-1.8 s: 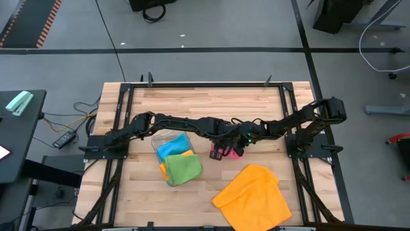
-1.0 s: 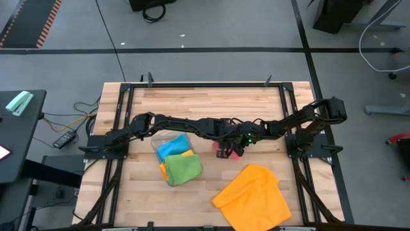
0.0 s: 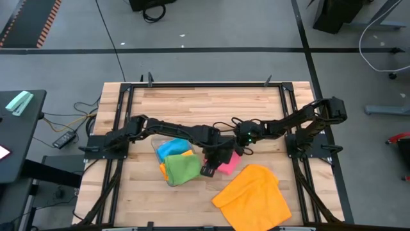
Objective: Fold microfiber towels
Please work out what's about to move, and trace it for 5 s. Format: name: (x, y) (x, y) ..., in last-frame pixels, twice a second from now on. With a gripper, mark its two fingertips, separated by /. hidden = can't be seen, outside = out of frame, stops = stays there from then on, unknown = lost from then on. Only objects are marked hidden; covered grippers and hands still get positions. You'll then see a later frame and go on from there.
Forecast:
pink microfiber towel: (225, 158) (225, 155) (225, 155) (226, 154) (226, 153) (227, 151) stops
robot's left gripper: (218, 164)/(216, 168) (223, 168)/(218, 178) (218, 161)/(214, 169) (217, 163)/(215, 166) (218, 162)/(218, 163) (225, 148)/(225, 150) (230, 141)/(230, 142) (232, 139)/(231, 142) (231, 136)/(230, 144) (230, 138)/(229, 145) (228, 137)/(227, 144)
robot's right gripper: (230, 144)/(231, 143) (231, 143)/(231, 142) (230, 143)/(231, 142) (230, 143)/(231, 142) (231, 145)/(231, 144) (231, 147)/(232, 146) (231, 147)/(232, 146) (231, 147)/(232, 146) (233, 144)/(234, 143) (238, 137)/(239, 136) (234, 147)/(234, 145)

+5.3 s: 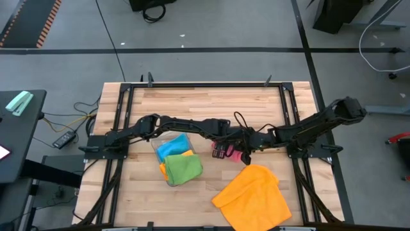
robot's left gripper: (226, 137)/(225, 144) (226, 136)/(225, 143) (226, 145)/(225, 150) (223, 141)/(222, 146) (222, 143)/(221, 148) (224, 147)/(221, 155) (229, 147)/(224, 160) (227, 143)/(223, 156) (224, 140)/(222, 153) (219, 146)/(218, 155) (225, 144)/(222, 153)
robot's right gripper: (234, 149)/(235, 147) (237, 147)/(237, 146) (244, 144)/(244, 143) (251, 147)/(251, 146) (258, 134)/(259, 133) (256, 124)/(257, 123) (254, 125)/(255, 125) (248, 138)/(249, 137) (242, 142)/(247, 142) (233, 145)/(240, 144) (238, 141)/(245, 139)

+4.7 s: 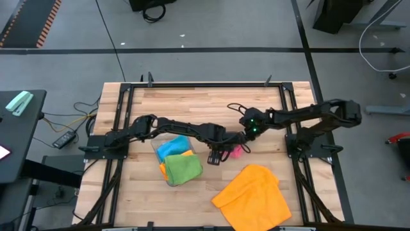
robot's left gripper: (220, 146)/(218, 155) (224, 147)/(220, 156) (231, 137)/(226, 152) (230, 137)/(225, 151) (230, 136)/(225, 148) (229, 139)/(227, 145) (228, 147)/(228, 148) (224, 147)/(224, 148) (220, 148)/(220, 150) (222, 143)/(222, 145) (222, 142)/(222, 143)
robot's right gripper: (233, 144)/(239, 142) (238, 139)/(245, 138) (239, 135)/(245, 134) (238, 137)/(245, 136) (238, 136)/(245, 135) (243, 130)/(249, 130) (245, 136)/(251, 135) (242, 146)/(245, 142) (239, 153)/(240, 143) (237, 152)/(238, 141) (234, 149)/(235, 132)

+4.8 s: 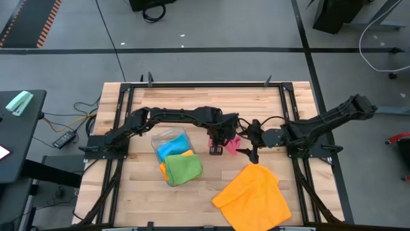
pink microfiber towel: (225, 143) (226, 141) (228, 139) (229, 138) (231, 138) (232, 139) (233, 140) (233, 141) (231, 142) (231, 140) (221, 135)
robot's left gripper: (222, 143)/(222, 144) (224, 141)/(224, 142) (226, 139)/(226, 140) (227, 141)/(227, 142) (228, 142)/(228, 143) (228, 145)/(228, 148) (227, 139)/(227, 145) (233, 134)/(235, 148) (236, 139)/(239, 149) (235, 142)/(236, 146) (226, 140)/(226, 142)
robot's right gripper: (236, 150)/(238, 135) (231, 151)/(232, 134) (235, 148)/(237, 133) (234, 146)/(236, 130) (234, 145)/(234, 131) (236, 143)/(236, 139) (241, 140)/(241, 140) (243, 140)/(243, 139) (242, 140)/(242, 139) (242, 140)/(242, 139) (243, 143)/(244, 135)

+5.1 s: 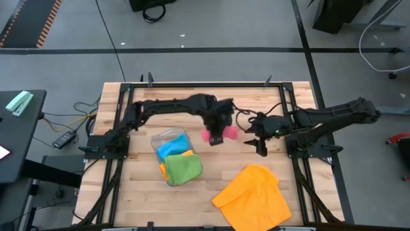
pink microfiber towel: (219, 133) (195, 133) (175, 134) (172, 141) (171, 144) (172, 141) stops
robot's left gripper: (221, 137)/(221, 140) (201, 132)/(202, 133) (175, 140)/(175, 141) (173, 148)/(174, 148) (171, 150)/(172, 152) (173, 143)/(177, 148) (171, 135)/(174, 141) (171, 138)/(172, 142) (173, 138)/(173, 141) (181, 132)/(181, 135) (179, 133)/(180, 136)
robot's right gripper: (244, 143)/(245, 133) (245, 138)/(247, 127) (243, 136)/(246, 125) (243, 135)/(246, 125) (242, 135)/(245, 125) (242, 135)/(245, 125) (242, 135)/(245, 125) (242, 135)/(245, 125) (241, 139)/(244, 129) (249, 163)/(251, 154) (256, 169)/(259, 160)

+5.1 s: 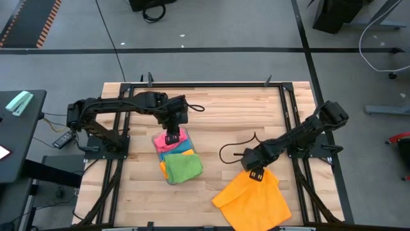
orange microfiber towel: (252, 200) (249, 195) (245, 186) (242, 165) (236, 145) (235, 135) (238, 138) (238, 137) (237, 134) (235, 133) (232, 135)
robot's left gripper: (179, 133)/(180, 136) (179, 133)/(179, 136) (189, 131)/(189, 133) (215, 130)/(217, 137) (228, 125)/(229, 134) (230, 112)/(232, 121) (228, 110)/(228, 119) (225, 114)/(225, 123) (219, 120)/(219, 125) (214, 114)/(214, 114) (214, 108)/(214, 109)
robot's right gripper: (256, 169)/(259, 160) (255, 164)/(255, 164) (250, 151)/(250, 150) (248, 134)/(248, 133) (244, 124)/(245, 124) (248, 120)/(248, 119) (249, 120)/(249, 120) (249, 118)/(249, 118) (251, 115)/(251, 115) (256, 116)/(256, 115) (251, 131)/(251, 130)

